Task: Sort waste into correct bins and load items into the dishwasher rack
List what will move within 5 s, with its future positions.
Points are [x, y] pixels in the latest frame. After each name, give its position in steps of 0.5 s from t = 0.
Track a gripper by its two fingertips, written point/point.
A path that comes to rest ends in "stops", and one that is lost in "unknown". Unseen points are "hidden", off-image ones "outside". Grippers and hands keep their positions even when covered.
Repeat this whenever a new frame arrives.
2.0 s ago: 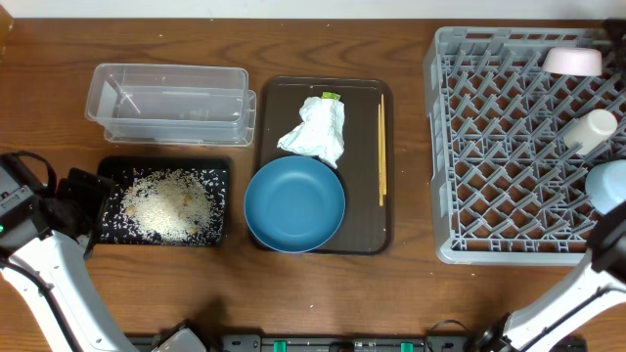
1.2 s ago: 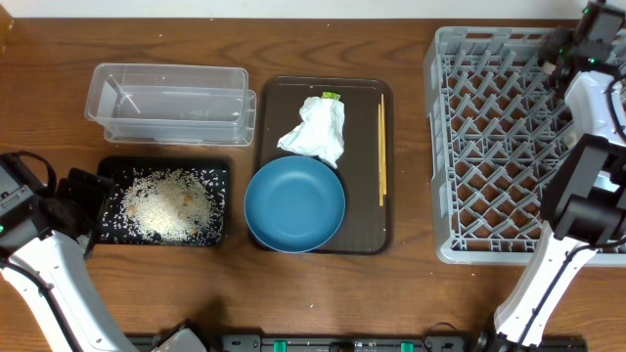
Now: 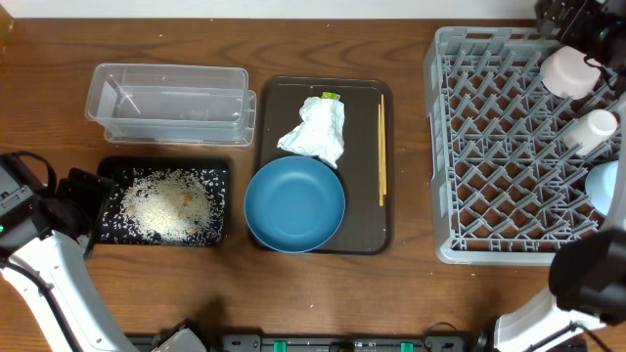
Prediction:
wooden chopstick: [379, 154] [379, 154] [379, 154] [379, 154] [379, 154] [374, 154] [368, 154] [392, 132] [469, 88] [473, 97] hidden
robot's right gripper: [536, 2]/[577, 22] [517, 45]/[556, 69] [399, 83]/[447, 89] [355, 130]/[385, 130] [352, 149]/[380, 149] [354, 152]/[379, 152] [366, 149]/[367, 149] [394, 123]/[394, 123] [470, 79]/[470, 79] [453, 102]/[459, 102] [421, 112]/[447, 115]

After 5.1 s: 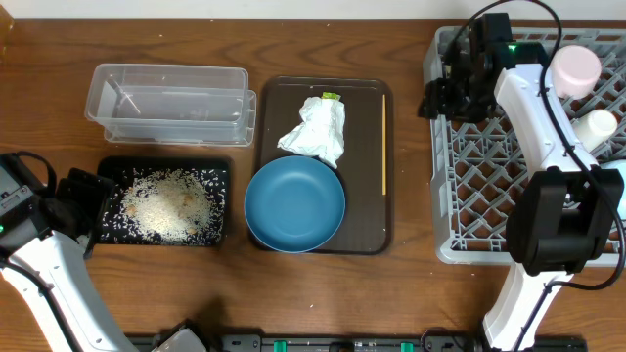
robot's right gripper: [416, 114]/[442, 117] [391, 120]/[421, 120] [394, 111]/[425, 112] [378, 131]/[404, 132] [374, 135]/[401, 136] [360, 130]/[382, 129] [360, 149]/[381, 147] [359, 135]/[377, 134] [370, 134]/[390, 132] [369, 140]/[388, 138] [369, 144]/[377, 144]

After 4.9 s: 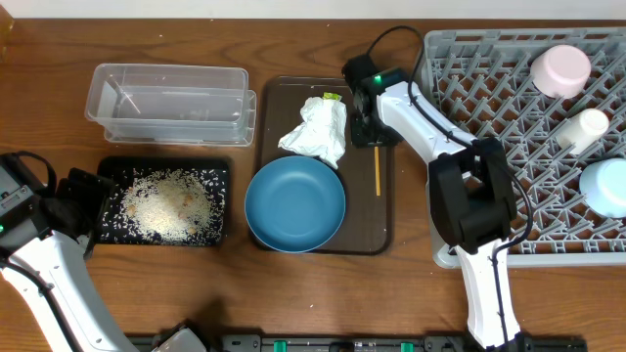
pink bowl: [560, 70] hidden hidden hidden hidden [560, 70] [560, 70] [562, 71] [572, 72] stops
wooden chopstick: [376, 146] [421, 106] [467, 66] [469, 77] [453, 103] [443, 118] [443, 118] [444, 118] [451, 115] stops
robot's right gripper: [366, 144]/[380, 143] [375, 145]/[375, 145] [460, 58]/[460, 58] [453, 79]/[453, 79] [424, 90]/[453, 90] [406, 89]/[436, 87] [411, 95]/[435, 95] [423, 98]/[432, 99] [434, 93]/[443, 94] [429, 95]/[446, 97] [415, 54]/[459, 57]

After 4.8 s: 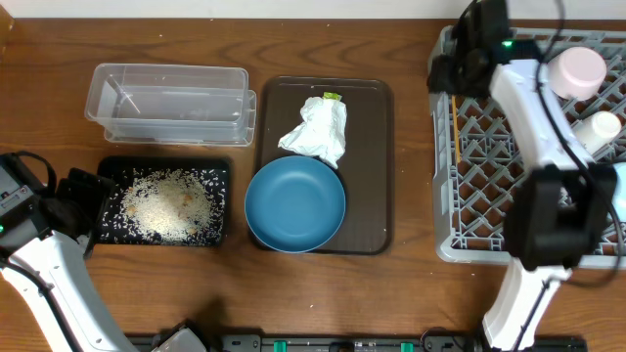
robot's left gripper: [87, 229]/[104, 185] [87, 229]/[104, 185] [87, 229]/[104, 185] [93, 225]/[109, 181] [178, 166]/[197, 137] [242, 117]/[289, 112] [276, 114]/[313, 115] [297, 120]/[323, 123] [294, 126]/[315, 129] [302, 129]/[304, 129] [302, 114]/[303, 114]
robot's right gripper: [427, 76]/[455, 80] [360, 72]/[405, 68] [379, 59]/[427, 59] [464, 54]/[512, 67] [464, 54]/[512, 67] [464, 54]/[512, 67] [464, 54]/[512, 67] [464, 54]/[512, 67] [457, 54]/[505, 67] [450, 55]/[498, 67] [450, 56]/[498, 67]

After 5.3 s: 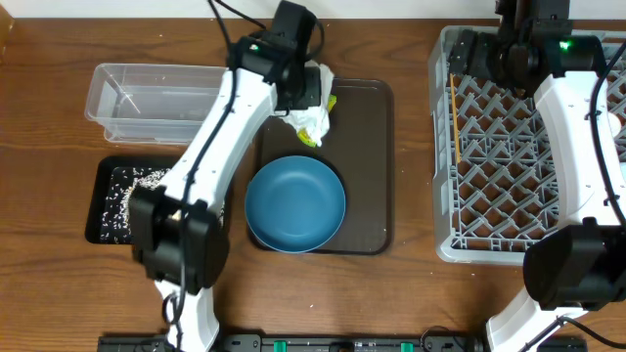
crumpled white napkin: [306, 105] [242, 62] [214, 89] [193, 111] stops
yellow-green snack wrapper: [316, 119] [316, 119] [316, 119] [316, 119] [316, 119] [316, 119] [318, 121] [300, 98] [259, 77] [173, 94] [182, 119]
robot's left gripper: [300, 94]/[301, 94] [215, 59]/[216, 59] [163, 80]/[164, 78] [170, 98]/[183, 68] [243, 76]/[271, 65] [290, 87]/[321, 95] [293, 119]/[319, 128] [308, 125]/[309, 125] [226, 55]/[227, 55] [156, 98]/[166, 76] [182, 91]/[199, 70]

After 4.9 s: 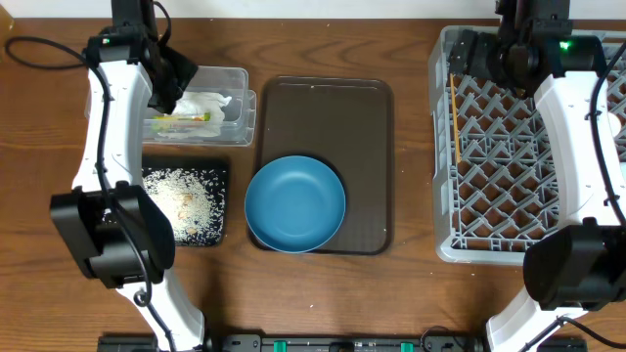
blue plate: [294, 203] [294, 203] [294, 203] [294, 203] [294, 203] [294, 203] [296, 197] [298, 189] [331, 161] [411, 101] [491, 41]
robot's left gripper: [176, 97]/[191, 74] [124, 92]/[149, 64] [31, 158]/[48, 109] [27, 162]/[43, 111] stops
robot's right gripper: [450, 56]/[498, 67] [450, 56]/[498, 67] [450, 48]/[497, 61] [329, 115]/[366, 106] [243, 227]/[267, 186] [246, 254]/[258, 228] [262, 249]/[272, 232] [270, 238]/[270, 238] [282, 179]/[282, 179] [404, 70]/[404, 70] [480, 35]/[480, 35]

